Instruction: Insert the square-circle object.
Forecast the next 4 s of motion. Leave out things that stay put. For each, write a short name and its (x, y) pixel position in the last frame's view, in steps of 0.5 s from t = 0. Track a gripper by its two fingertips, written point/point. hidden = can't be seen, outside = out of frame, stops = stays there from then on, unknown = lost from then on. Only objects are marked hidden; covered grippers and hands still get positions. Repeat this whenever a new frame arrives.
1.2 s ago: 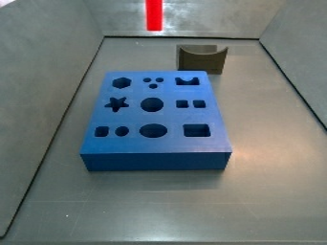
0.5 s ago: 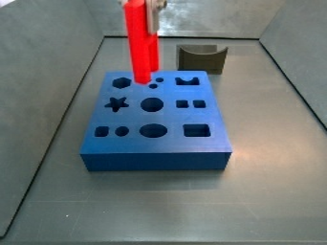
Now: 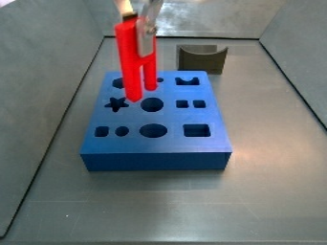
red square-circle peg: (136, 58) (109, 77) (104, 87) (99, 98) (99, 105) (102, 108) (103, 115) (109, 124) (109, 130)
blue board with shaped holes: (156, 118) (156, 118) (156, 118) (156, 118) (156, 118) (153, 118) (152, 118) (156, 121) (156, 126)
gripper: (148, 52)/(129, 44) (115, 75)/(104, 63) (99, 77)/(97, 63) (84, 106)/(89, 89) (90, 109)/(98, 93) (94, 110)/(101, 95) (95, 116)/(103, 102) (104, 126)/(111, 111) (101, 137)/(109, 121)

